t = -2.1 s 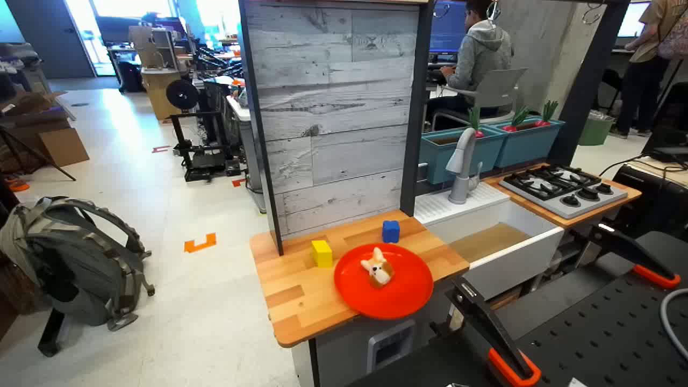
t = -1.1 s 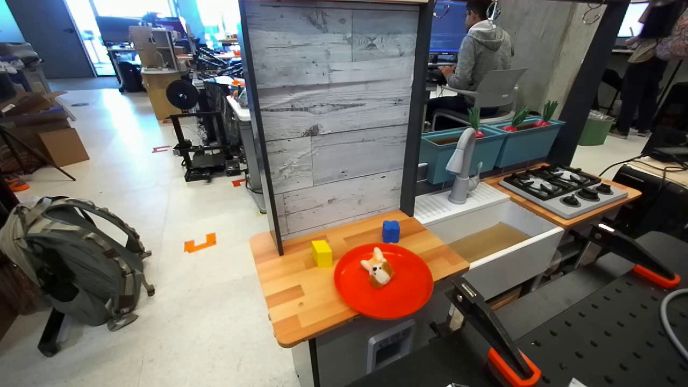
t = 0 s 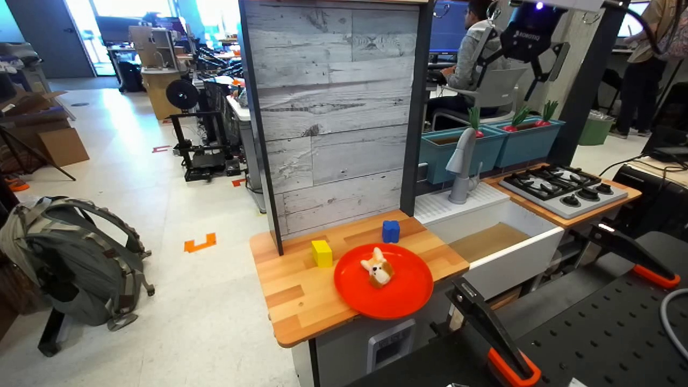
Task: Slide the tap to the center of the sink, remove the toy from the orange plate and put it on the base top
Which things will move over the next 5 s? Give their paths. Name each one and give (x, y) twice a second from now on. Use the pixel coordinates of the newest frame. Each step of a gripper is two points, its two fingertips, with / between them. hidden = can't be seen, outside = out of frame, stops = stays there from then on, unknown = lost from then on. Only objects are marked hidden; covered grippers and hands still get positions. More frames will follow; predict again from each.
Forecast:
gripper: (525, 100)/(480, 88) (505, 131)/(467, 121) (492, 148)/(456, 138) (481, 150)/(464, 145) (478, 147)/(468, 145) (489, 146)/(479, 146) (496, 146)/(487, 147) (501, 145)/(492, 147) (520, 141)/(493, 146) (526, 143)/(490, 147) (526, 131)/(489, 133)

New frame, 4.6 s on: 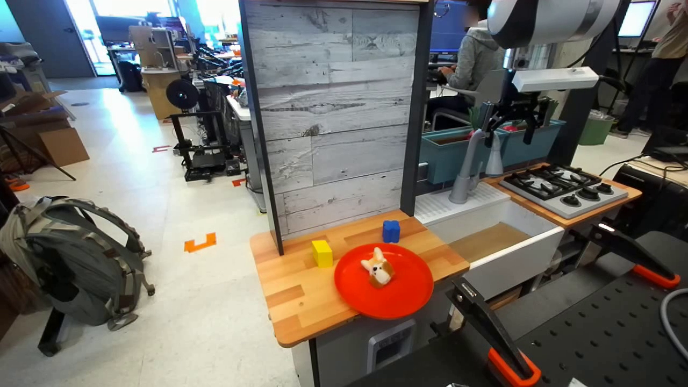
brown and white plush dog: (377, 268) (377, 268) (377, 268) (377, 268) (377, 268) (377, 268) (377, 268) (377, 268) (374, 268) (374, 261) (401, 246)
gripper: (526, 143)/(490, 147) (525, 127)/(488, 129) (502, 140)/(463, 142) (497, 147)/(458, 149) (491, 160)/(453, 164) (449, 207)/(413, 218) (415, 241)/(380, 257) (391, 253)/(362, 269) (376, 263)/(364, 269) (371, 260)/(368, 262) (395, 235)/(392, 237)

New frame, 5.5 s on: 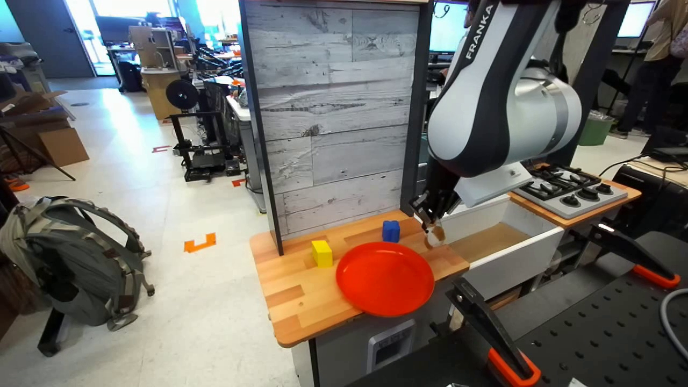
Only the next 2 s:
brown and white plush dog: (433, 231) (453, 241) (454, 245) (452, 249) (451, 252)
gripper: (429, 229)/(426, 230) (450, 237)/(447, 238) (447, 244)/(444, 245) (450, 238)/(436, 245) (456, 232)/(428, 246)

